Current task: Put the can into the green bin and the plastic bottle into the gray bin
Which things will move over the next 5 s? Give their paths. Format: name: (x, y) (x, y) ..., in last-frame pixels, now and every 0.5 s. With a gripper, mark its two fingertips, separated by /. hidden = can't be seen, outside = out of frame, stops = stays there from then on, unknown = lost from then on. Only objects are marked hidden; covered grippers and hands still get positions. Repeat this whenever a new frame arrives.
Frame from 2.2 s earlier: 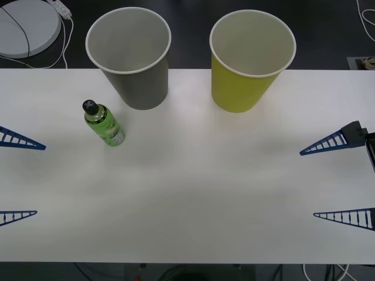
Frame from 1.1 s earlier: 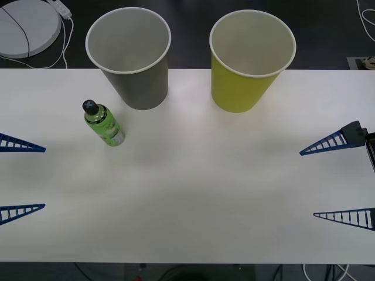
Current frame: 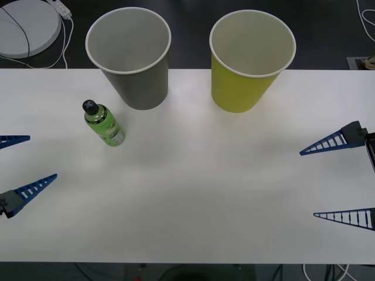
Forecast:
robot's left gripper: (55, 175)/(31, 140) (61, 173)/(31, 142) (69, 171)/(38, 142) (69, 163)/(39, 139) (81, 158)/(50, 135) (94, 154)/(63, 131) (101, 149)/(71, 127) (101, 139)/(71, 118) (108, 132)/(77, 114) (118, 128)/(87, 111) (124, 125)/(94, 107)

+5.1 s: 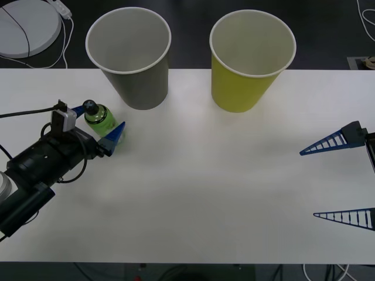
green-labeled plastic bottle: (104, 124) (104, 124) (105, 124) (104, 124) (98, 125) (92, 126) (82, 125) (67, 119) (51, 113) (32, 105) (15, 93)
robot's left gripper: (124, 124)/(94, 106) (127, 122)/(97, 104) (122, 118)/(105, 107) (118, 115)/(110, 110) (116, 115)/(108, 110) (108, 116)/(100, 111) (96, 119)/(87, 114) (80, 112)/(71, 106) (67, 104)/(58, 98) (48, 97)/(39, 90) (36, 83)/(27, 75)

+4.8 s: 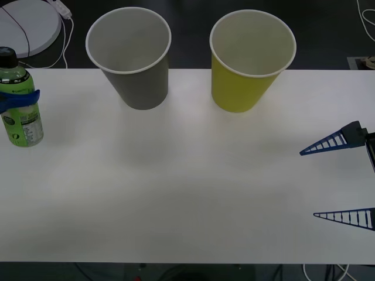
green-labeled plastic bottle: (19, 100) (9, 83) (2, 63) (17, 49) (46, 35) (54, 18) (70, 11) (91, 7) (112, 4) (121, 4) (128, 12)
robot's left gripper: (39, 90)/(31, 83) (29, 73)/(20, 65) (22, 54)/(14, 46) (44, 41)/(36, 33) (72, 27)/(65, 19) (81, 8)/outside outside outside outside outside outside

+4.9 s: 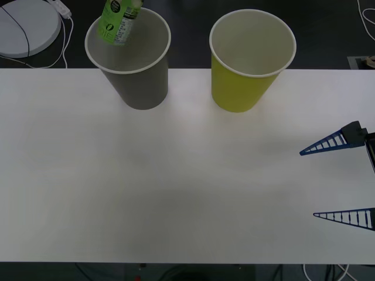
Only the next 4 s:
green-labeled plastic bottle: (125, 6) (149, 51) (133, 58) (128, 62) stops
robot's left gripper: outside (157, 2)/outside (150, 9)/outside (128, 30)/outside (105, 58)/(80, 26) (89, 89)/(70, 55) (79, 124)/(70, 81) (64, 165)/(61, 114) (47, 189)/(51, 134)

